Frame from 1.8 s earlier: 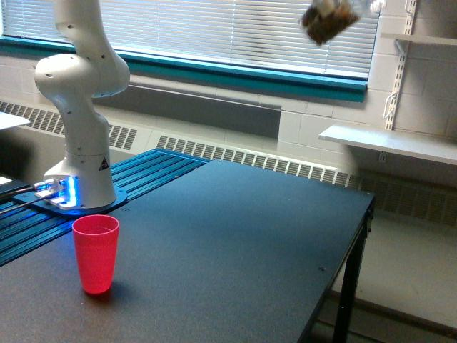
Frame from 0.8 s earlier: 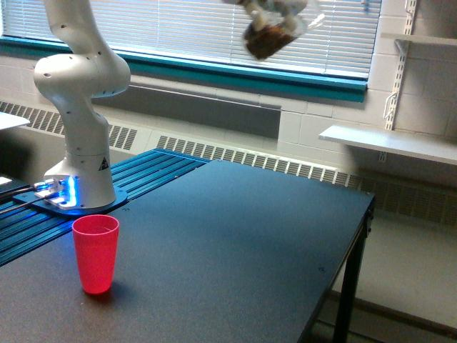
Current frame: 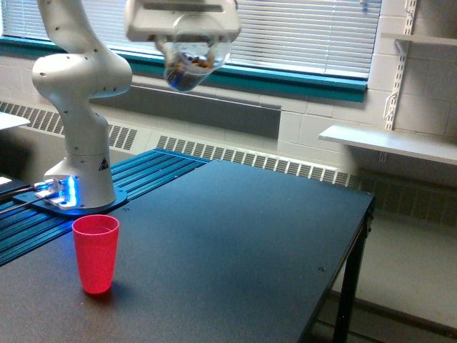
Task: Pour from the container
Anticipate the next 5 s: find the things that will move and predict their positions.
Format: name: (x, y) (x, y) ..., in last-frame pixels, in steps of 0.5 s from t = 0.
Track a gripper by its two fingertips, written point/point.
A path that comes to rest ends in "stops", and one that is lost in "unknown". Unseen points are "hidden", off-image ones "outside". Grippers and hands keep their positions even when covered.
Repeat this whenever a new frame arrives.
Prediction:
clear plastic cup: (196, 52) (161, 81) (139, 107) (125, 128) (121, 142) (116, 162) (110, 179) (107, 189) (106, 196) (111, 195) (113, 192)
brown almonds: (189, 70) (160, 93) (142, 119) (129, 136) (124, 148) (118, 166) (111, 184) (106, 196) (103, 204) (108, 204) (110, 202)
gripper: (188, 63)/(192, 63) (156, 93)/(161, 93) (139, 115)/(143, 115) (128, 134)/(132, 133) (124, 143)/(128, 142) (120, 160)/(124, 159) (115, 175)/(119, 175) (109, 184)/(113, 184) (110, 193)/(113, 193) (116, 194)/(119, 194) (118, 189)/(121, 189)

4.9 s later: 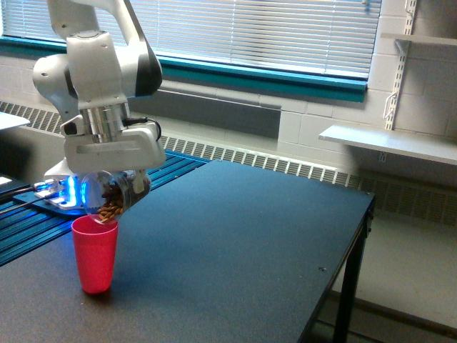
clear plastic cup: (115, 194) (106, 184) (106, 177) (110, 184) (115, 190) (116, 188) (117, 186) (115, 188) (114, 190) stops
brown almonds: (112, 204) (102, 194) (101, 190) (106, 196) (112, 202) (113, 201) (114, 197) (112, 199) (110, 205) (110, 206) (109, 213)
gripper: (118, 190)/(122, 190) (111, 183)/(114, 182) (109, 174)/(112, 173) (114, 179)/(117, 178) (118, 187)/(121, 186) (120, 184)/(124, 184) (121, 182)/(125, 182) (119, 182)/(122, 182) (118, 185)/(121, 185) stops

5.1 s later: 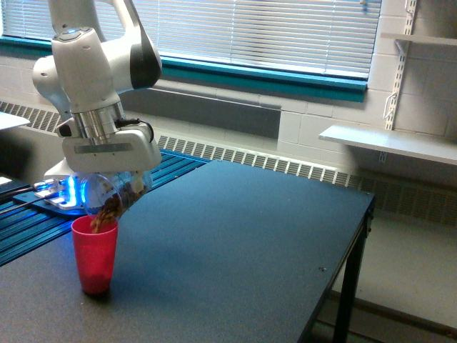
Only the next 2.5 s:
brown almonds: (109, 214) (101, 249) (98, 264) (96, 271) (96, 274) (96, 276)

